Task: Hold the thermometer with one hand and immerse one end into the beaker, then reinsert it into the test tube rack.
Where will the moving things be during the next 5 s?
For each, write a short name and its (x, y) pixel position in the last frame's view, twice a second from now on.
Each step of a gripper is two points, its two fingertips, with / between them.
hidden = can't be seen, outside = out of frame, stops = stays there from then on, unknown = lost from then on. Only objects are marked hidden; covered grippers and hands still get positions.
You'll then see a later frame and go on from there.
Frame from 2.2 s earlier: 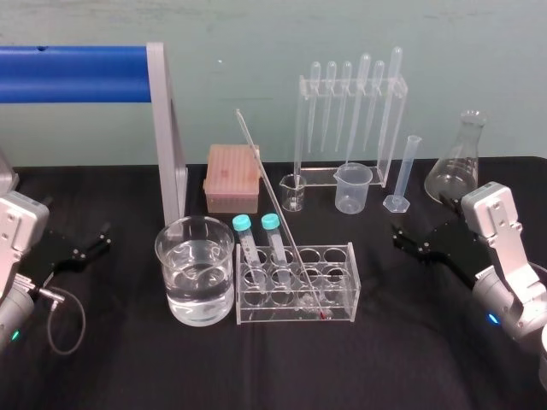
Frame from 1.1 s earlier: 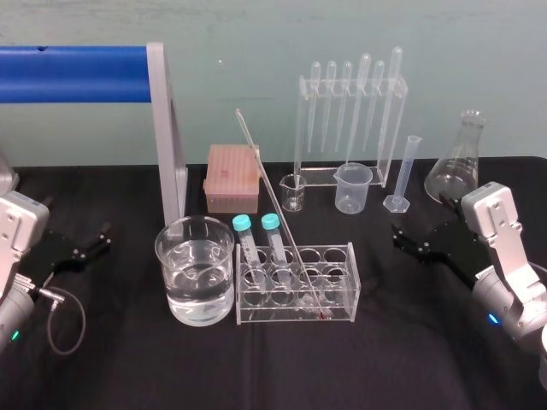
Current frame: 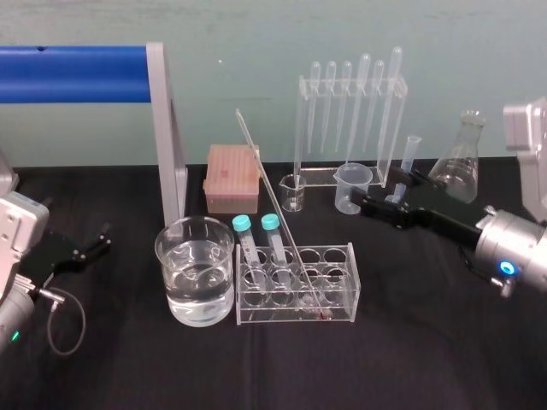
glass thermometer with red tip: (280, 214) (280, 214) (280, 214) (280, 214) (282, 215) (285, 217) (286, 214) (282, 201) (280, 185) (279, 167) (286, 108)
robot's right gripper: (349, 187)/(384, 169) (277, 179)/(302, 152) (239, 175)/(267, 150) (226, 170)/(256, 148) (228, 168)/(252, 150) (237, 163)/(247, 155) (242, 161)/(244, 159) (239, 147)/(242, 145) (238, 128)/(241, 126) (239, 100)/(241, 98) (251, 26)/(253, 24)

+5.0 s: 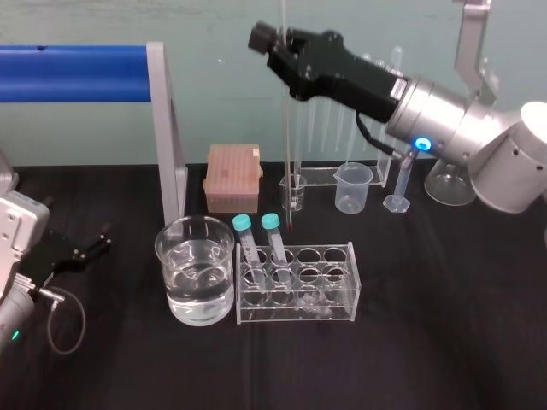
glass thermometer with red tip: (286, 108) (243, 89) (210, 96) (193, 138) (176, 180) (175, 192) (177, 196) stops
robot's right gripper: (251, 26)/(253, 24) (225, 0)/outside (136, 10)/(138, 6) (123, 80)/(125, 77) (125, 128)/(127, 124) (131, 137)/(132, 134) (130, 138)/(132, 135) (131, 137)/(133, 134) (129, 138)/(131, 135) (129, 141)/(131, 138) (129, 143)/(131, 139)

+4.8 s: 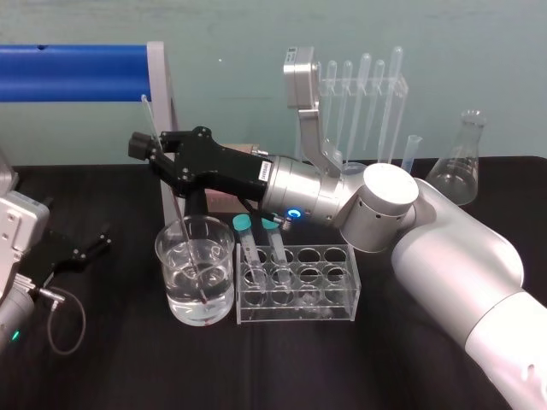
glass thermometer with red tip: (175, 199) (177, 200) (177, 200) (176, 201) (175, 202) (175, 203) (176, 204) (176, 204) (176, 204) (175, 129) (255, 80)
robot's right gripper: (129, 143)/(131, 139) (130, 144)/(132, 141) (130, 144)/(132, 141) (129, 144)/(131, 141) (128, 146)/(130, 143) (129, 147)/(131, 144) (129, 147)/(131, 144) (129, 148)/(130, 145) (129, 148)/(131, 145) (131, 80)/(133, 77) outside

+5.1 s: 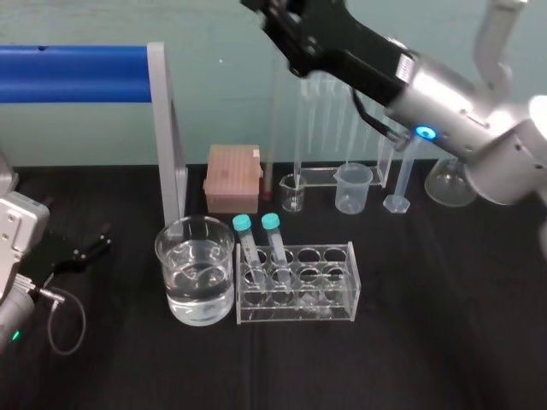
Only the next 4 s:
glass thermometer with red tip: (275, 72) (321, 138) (311, 164) (301, 190) (297, 205) (296, 206) (291, 208) (284, 212) (276, 216)
robot's right gripper: outside (294, 71)/(296, 68) (284, 99)/(286, 97) (267, 129)/(269, 126) (260, 154)/(262, 151) (259, 155)/(261, 151) (249, 160)/(263, 142) (245, 168)/(269, 135) (340, 133)/(380, 114)

